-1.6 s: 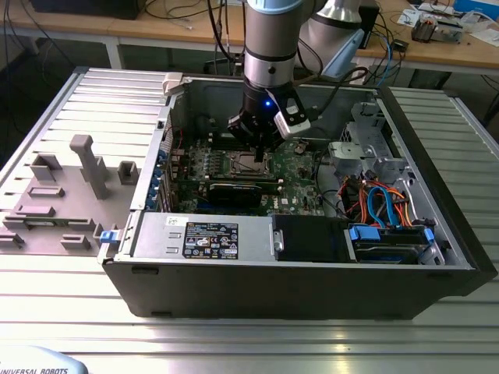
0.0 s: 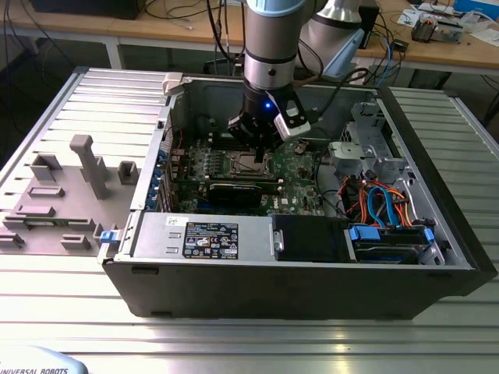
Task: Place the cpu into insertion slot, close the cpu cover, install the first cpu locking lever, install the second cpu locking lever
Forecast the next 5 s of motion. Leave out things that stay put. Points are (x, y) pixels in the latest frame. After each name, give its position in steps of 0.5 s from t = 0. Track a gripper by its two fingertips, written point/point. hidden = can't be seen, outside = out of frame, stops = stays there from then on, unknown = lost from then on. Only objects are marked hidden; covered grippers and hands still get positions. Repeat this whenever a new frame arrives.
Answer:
gripper: (259, 161)/(258, 161) (259, 161)/(258, 161) (259, 162)/(258, 162) (259, 162)/(258, 162) (259, 162)/(258, 162) (258, 162)/(258, 162) (257, 169)/(257, 169) (254, 171)/(253, 171) (245, 170)/(245, 170) (241, 170)/(240, 170) (238, 173)/(238, 173)

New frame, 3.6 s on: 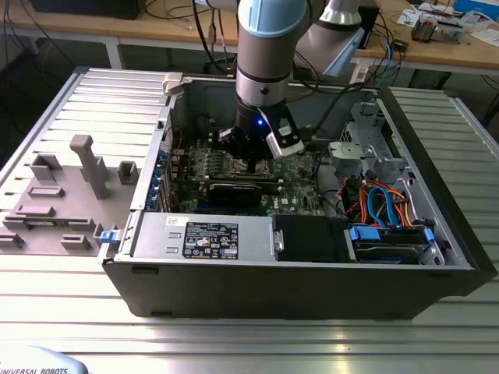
metal CPU locking lever: (254, 167) (252, 167) (251, 168) (249, 168) (247, 169) (247, 171) (245, 173) stops
gripper: (251, 171)/(251, 171) (245, 170)/(244, 170) (240, 171)/(240, 171) (238, 173)/(238, 173) (238, 175)/(238, 175) (237, 177)/(236, 177) (229, 178)/(229, 178) stops

